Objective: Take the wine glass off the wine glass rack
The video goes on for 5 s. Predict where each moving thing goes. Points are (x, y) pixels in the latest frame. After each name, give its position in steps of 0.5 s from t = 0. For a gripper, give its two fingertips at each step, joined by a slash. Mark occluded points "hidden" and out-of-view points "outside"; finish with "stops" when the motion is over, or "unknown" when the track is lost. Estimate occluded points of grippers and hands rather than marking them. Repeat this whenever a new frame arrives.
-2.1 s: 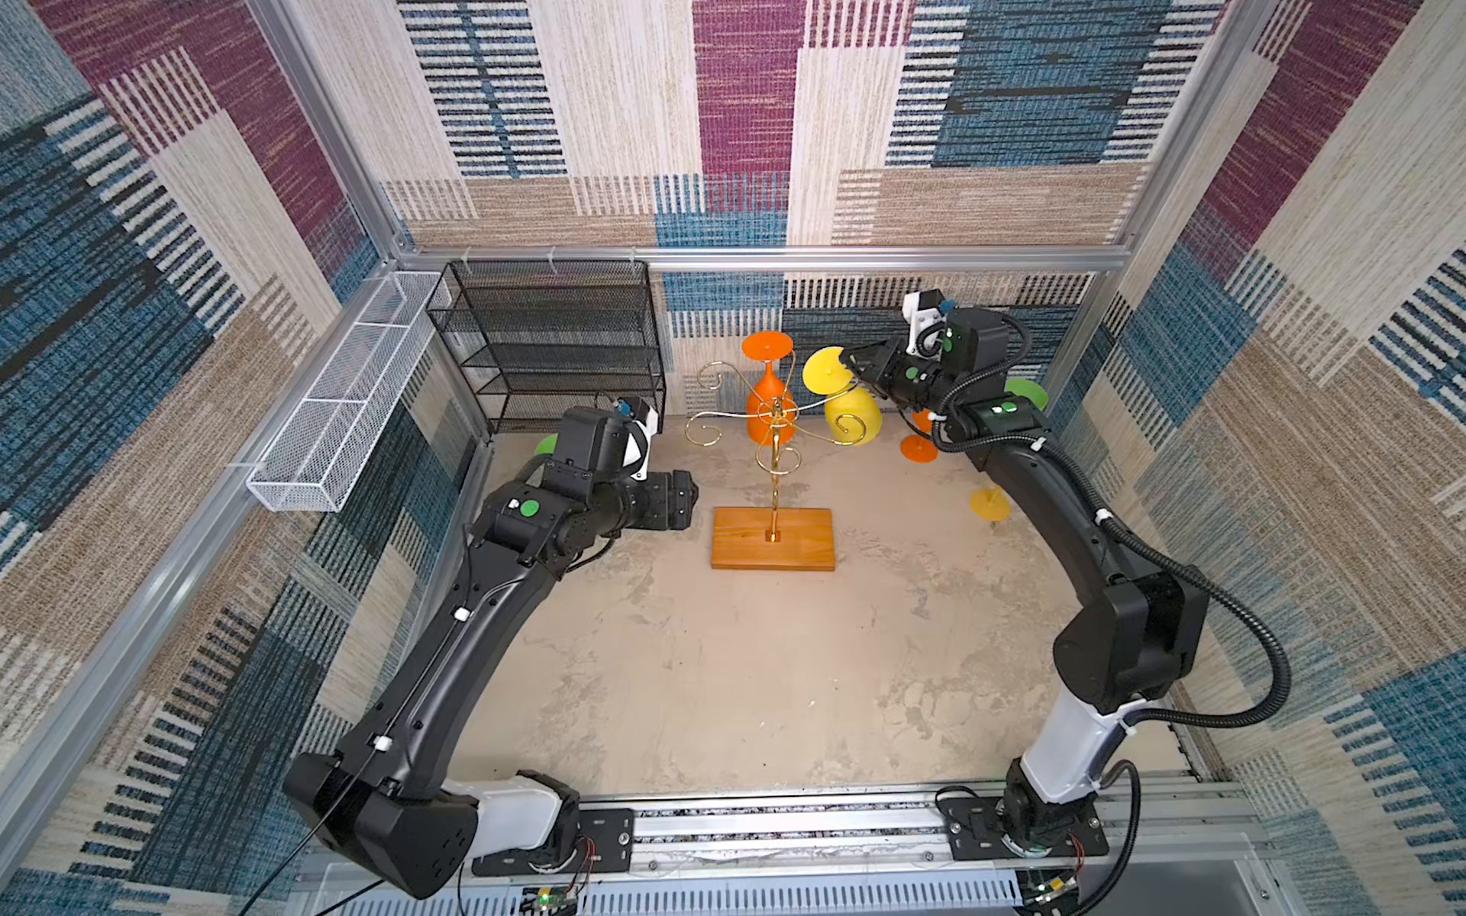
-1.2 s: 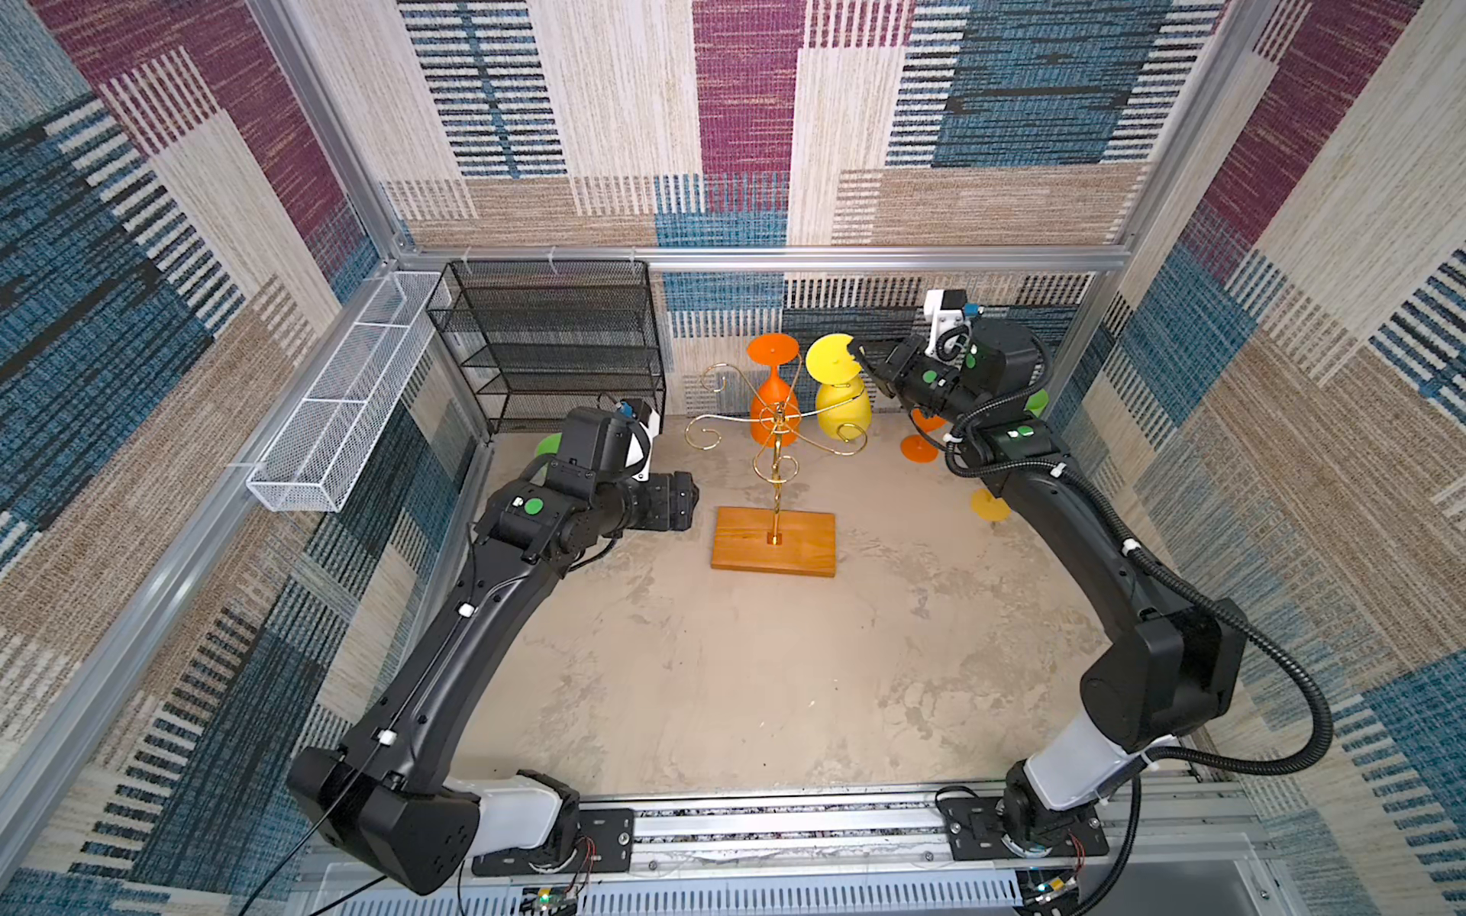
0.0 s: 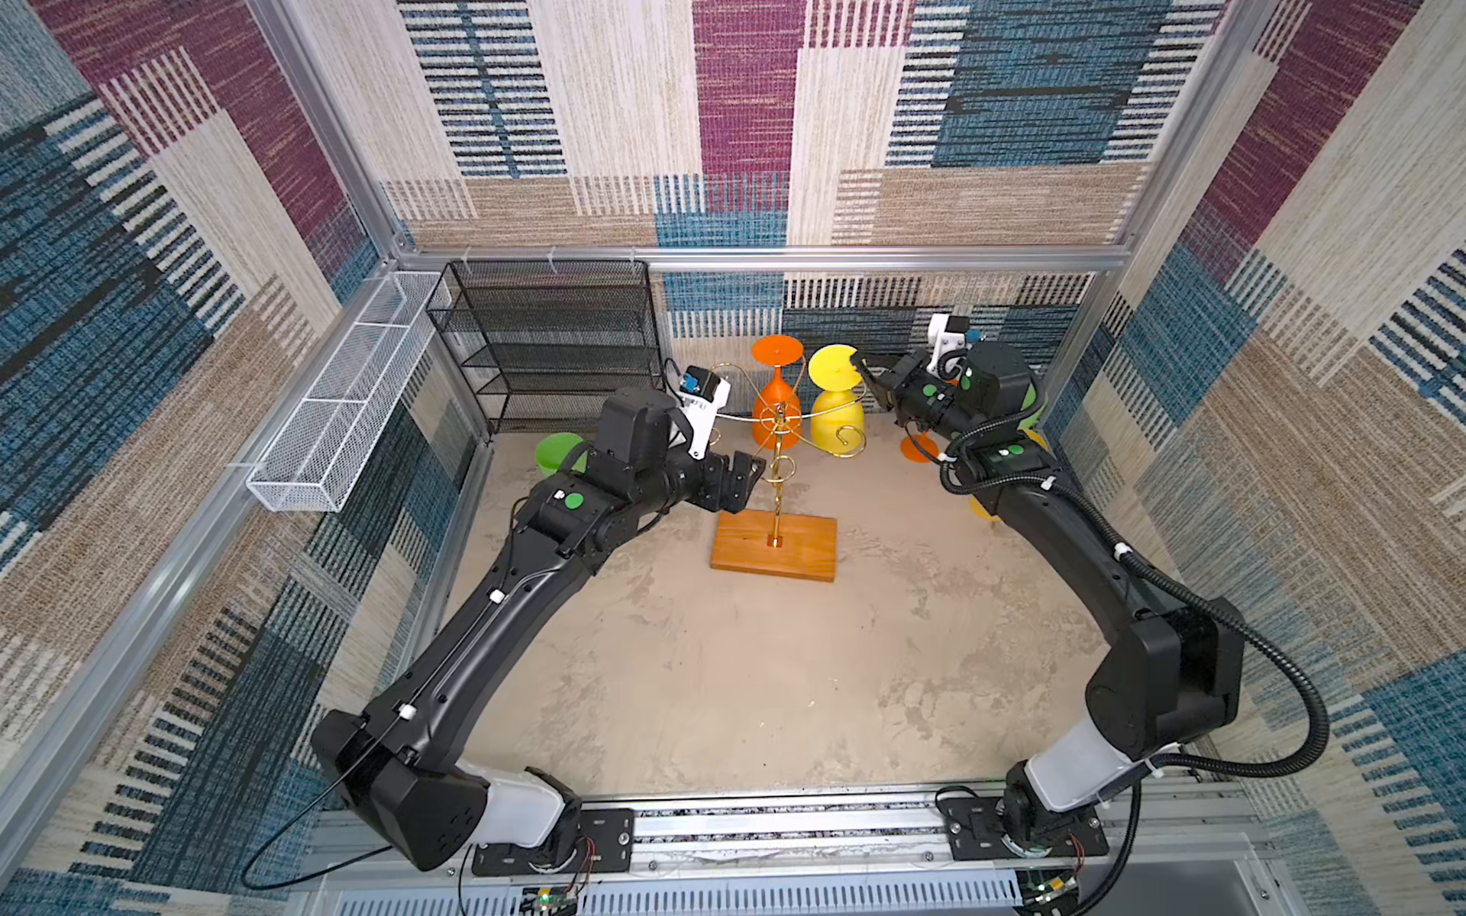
yellow wine glass: (836, 403) (836, 405) (838, 401) (846, 406) (854, 412) (854, 416) (845, 421) (839, 411) (838, 400) (861, 384) (901, 350)
robot's left gripper: (709, 445)/(763, 464) (752, 412)/(802, 440) (777, 403)/(824, 432) (765, 406)/(813, 434) (763, 413)/(811, 441) stops
robot's right gripper: (853, 356)/(854, 357) (863, 356)/(863, 358) (864, 353)/(864, 354) (860, 365)/(860, 367) (878, 365)/(878, 367) (886, 375)/(886, 377) (864, 375)/(865, 376) (857, 364)/(858, 365) (861, 350)/(861, 351) (885, 339)/(886, 340) (934, 300)/(934, 301)

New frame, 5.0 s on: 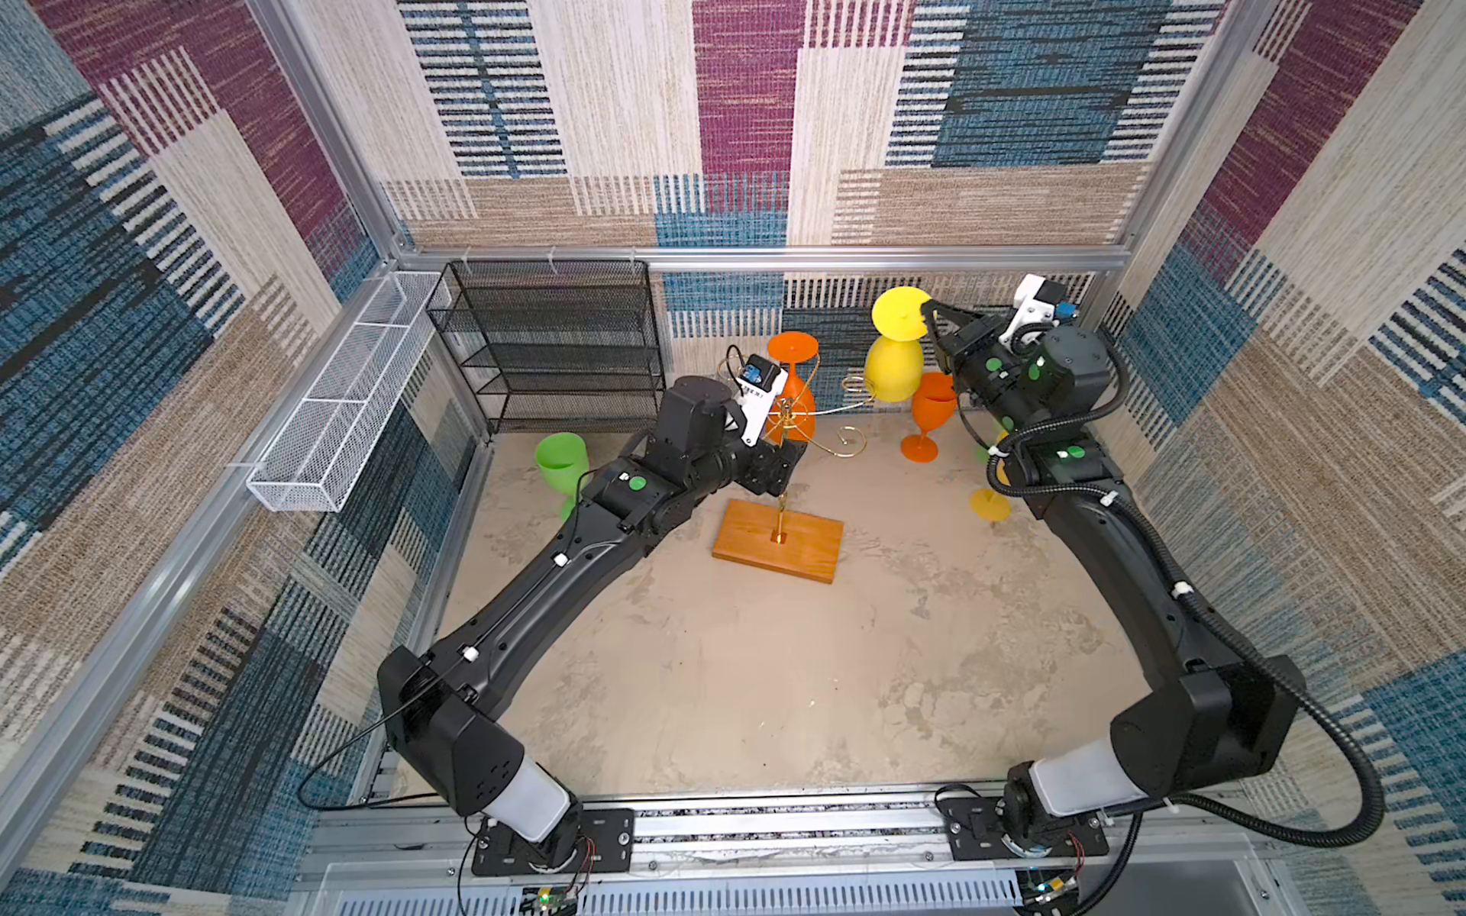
yellow wine glass: (896, 348) (970, 372) (947, 444) (888, 535) (867, 556) (851, 566) (817, 592) (807, 582) (795, 578) (783, 573) (773, 572)
robot's left gripper: (755, 419)/(805, 446) (744, 420)/(803, 451) (725, 436)/(786, 463) (707, 506)/(765, 531) (734, 536)/(787, 559) (724, 595)/(773, 585) (696, 607)/(729, 570) (706, 629)/(729, 584) (716, 632)/(731, 591) (718, 641)/(729, 607) (724, 642)/(729, 626)
robot's right gripper: (929, 303)/(929, 305) (1018, 324)/(1018, 325) (960, 435)/(961, 436) (905, 505)/(905, 506) (902, 504)/(902, 505) (854, 559)/(855, 559) (787, 620)/(789, 619) (763, 625)/(764, 624) (741, 639)/(742, 637) (736, 635)/(737, 633) (725, 633)/(725, 631)

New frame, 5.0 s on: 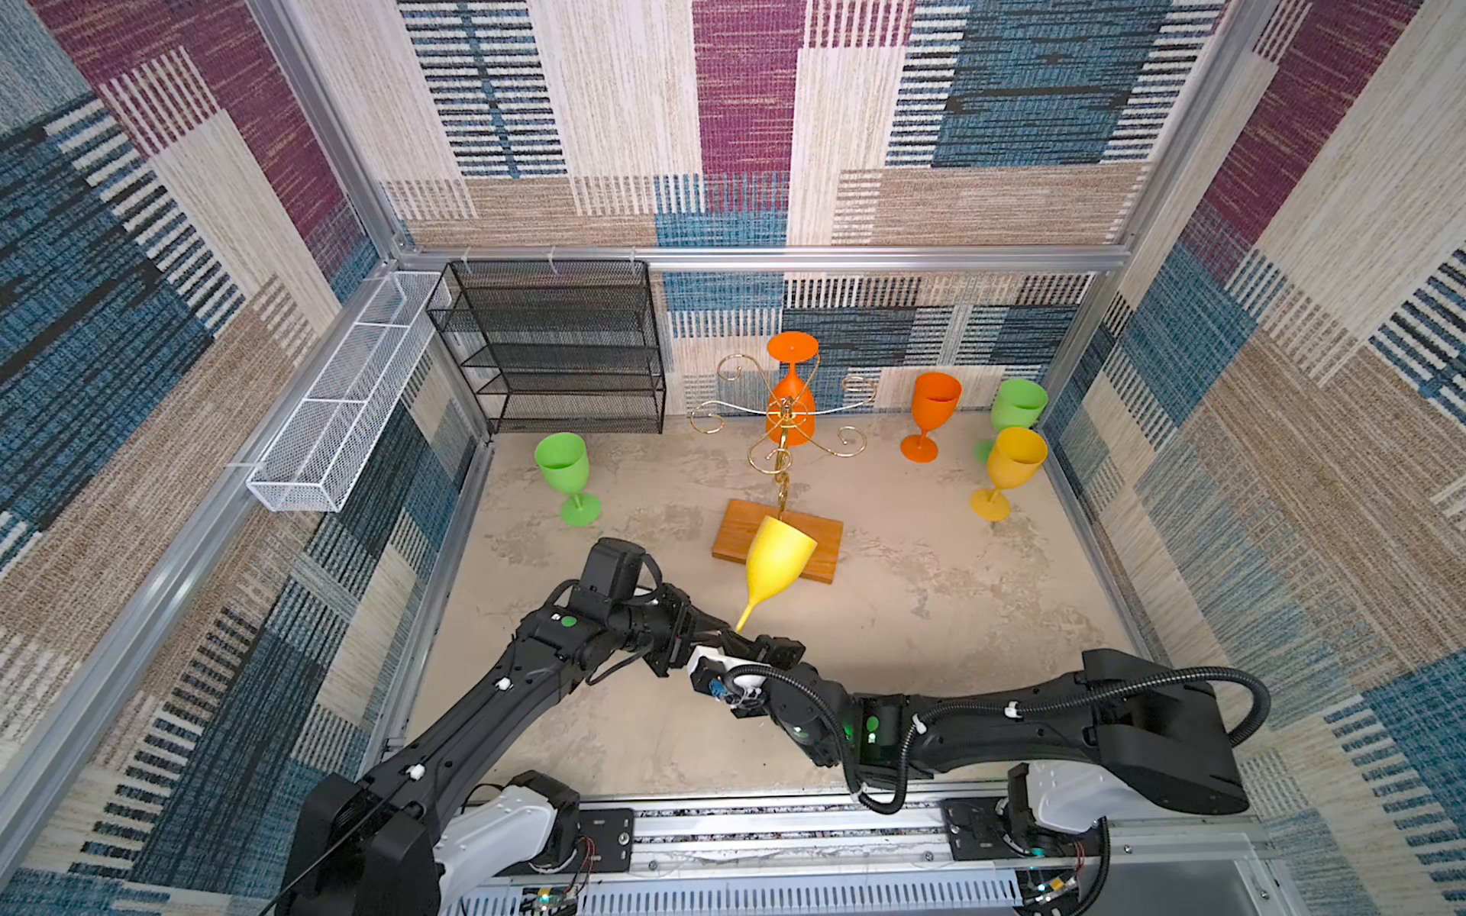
yellow wine glass: (772, 572) (767, 571) (770, 584) (771, 585) (771, 586) (772, 586) (783, 585) (809, 579) (863, 561) (941, 527) (959, 489)
robot's left gripper: (724, 640)/(729, 626) (727, 630)/(728, 627) (728, 642)/(729, 639) (728, 634)/(729, 632) (721, 621)/(722, 619) (721, 618)/(722, 616) (705, 616)/(721, 604) (681, 619)/(720, 600) (672, 616)/(715, 600) (673, 613)/(717, 600) (674, 603)/(718, 591)
robot's right gripper: (724, 633)/(725, 631) (721, 636)/(731, 617) (739, 637)/(770, 600) (795, 588)/(824, 566) (784, 577)/(807, 561) (767, 584)/(777, 577) (770, 577)/(772, 575) (802, 572)/(805, 572) (862, 547)/(864, 547) (932, 516)/(934, 516) (948, 476)/(950, 476)

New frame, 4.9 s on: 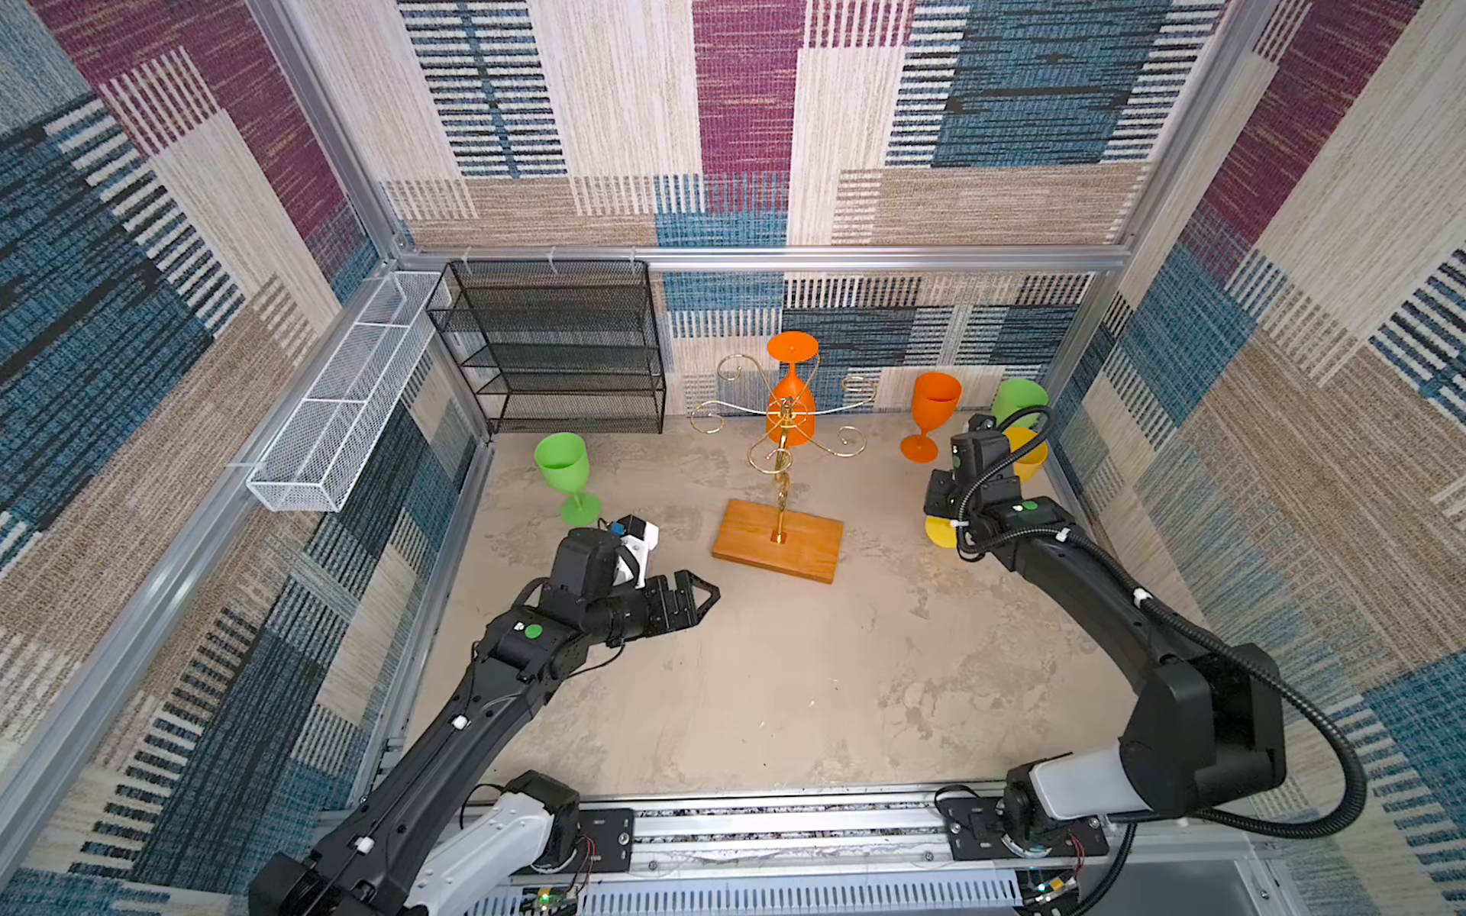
yellow wine glass: (960, 495) (955, 467) stops
gold wire glass rack with wooden base: (779, 483) (779, 483) (779, 483) (779, 483) (779, 483) (775, 484) (765, 490) (752, 495) stops
robot's left gripper: (673, 605)/(718, 593) (671, 601)/(716, 588) (658, 580)/(708, 569) (646, 561)/(701, 554) (662, 508)/(716, 499) (664, 457)/(720, 452) (658, 426)/(714, 426) (652, 407)/(707, 406) (646, 413)/(706, 412) (642, 417)/(703, 417) (653, 397)/(712, 396)
robot's right gripper: (949, 485)/(951, 485) (940, 461)/(942, 461) (916, 441)/(956, 444) (928, 418)/(976, 424) (890, 431)/(936, 429) (868, 431)/(912, 426) (819, 437)/(862, 427) (785, 453)/(831, 442) (816, 408)/(872, 399) (838, 355)/(881, 356) (823, 351)/(852, 361)

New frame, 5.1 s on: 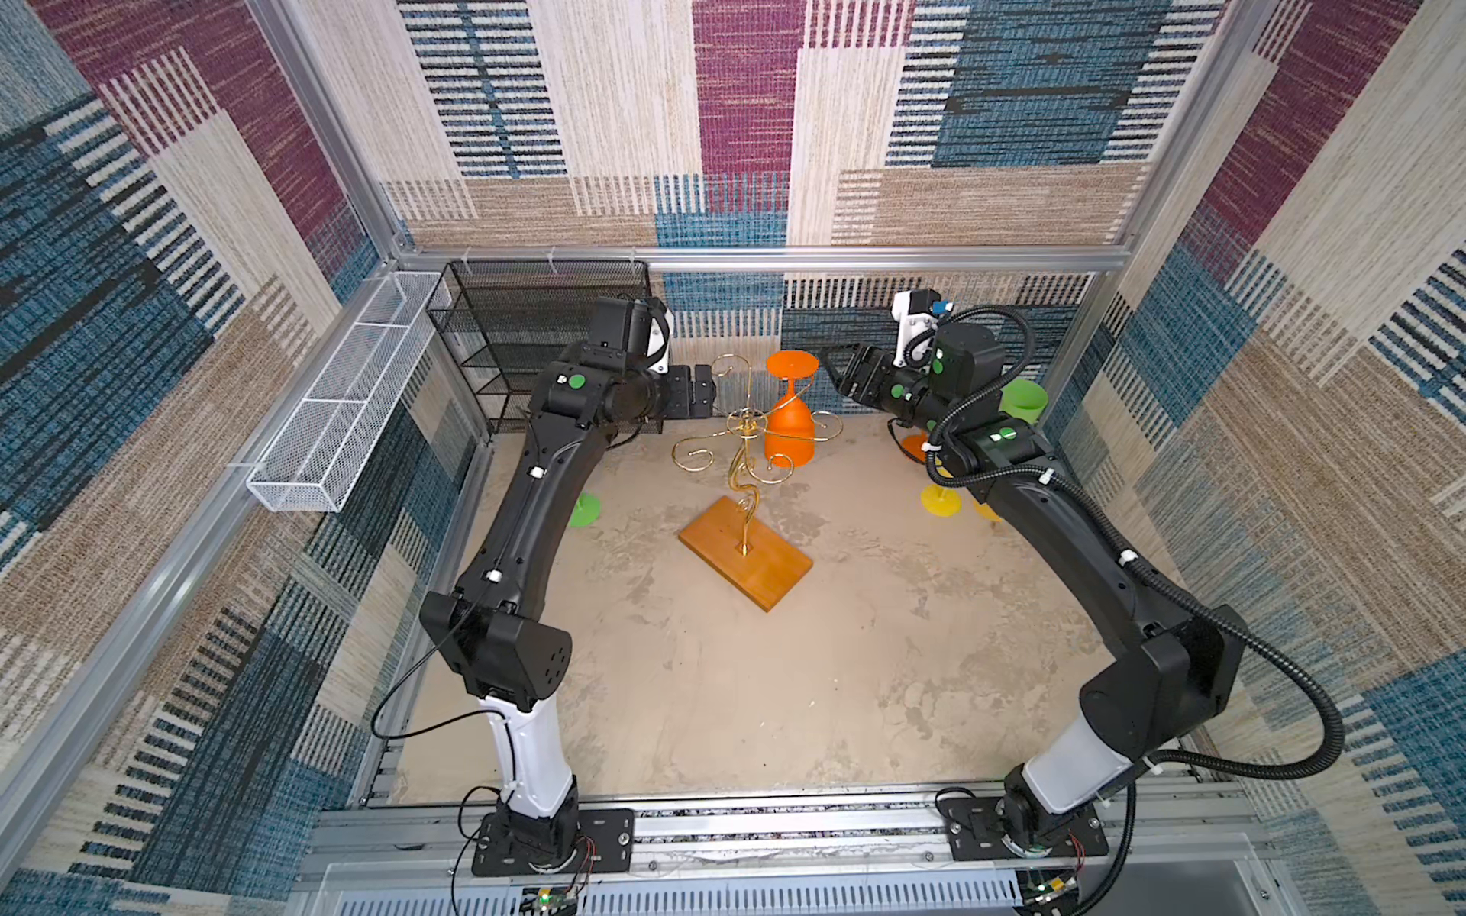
robot's left gripper: (654, 393)/(714, 391) (655, 395)/(713, 390) (643, 435)/(699, 432) stops
robot's right gripper: (821, 351)/(850, 362) (816, 340)/(838, 356) (805, 342)/(817, 358) (799, 339)/(807, 349) (807, 340)/(817, 352) (806, 353)/(816, 365) (794, 356)/(800, 364) stops

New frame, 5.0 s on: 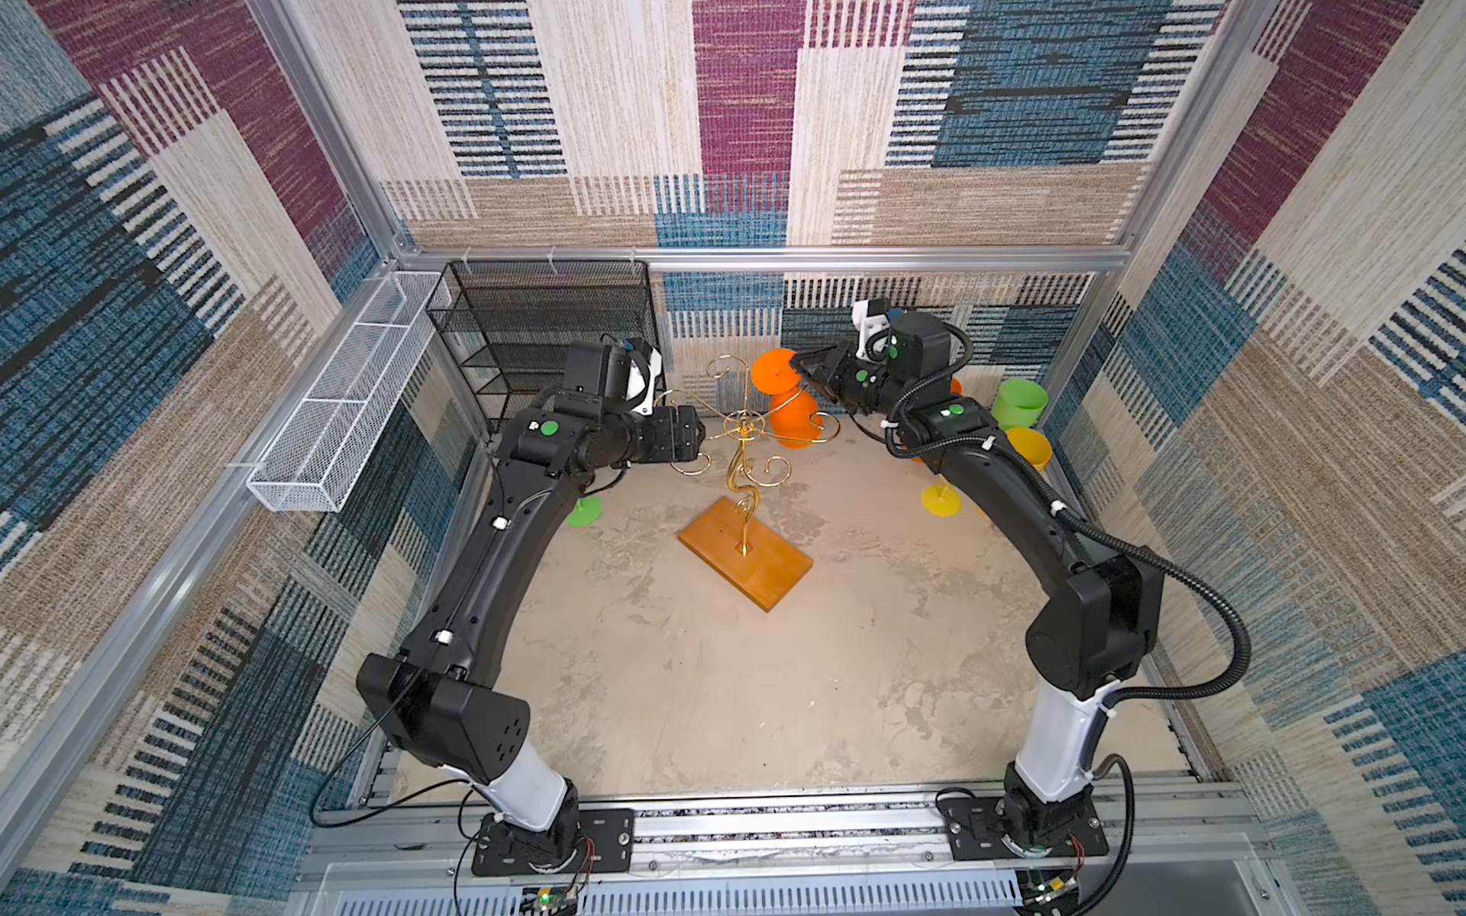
robot's left gripper: (651, 435)/(703, 432) (651, 435)/(703, 432) (650, 434)/(703, 431) (651, 435)/(703, 432) (649, 434)/(702, 431) (642, 420)/(696, 411) (656, 431)/(699, 415) (658, 423)/(679, 397) (679, 402)/(685, 388) stops
robot's right gripper: (792, 359)/(793, 361) (793, 354)/(793, 356) (798, 359)/(799, 360) (802, 353)/(803, 354) (803, 354)/(804, 355) (803, 359)/(803, 360) (804, 360)/(805, 361) (805, 358)/(806, 359) (807, 362)/(807, 363) (813, 363)/(813, 364) (824, 368)/(824, 369)

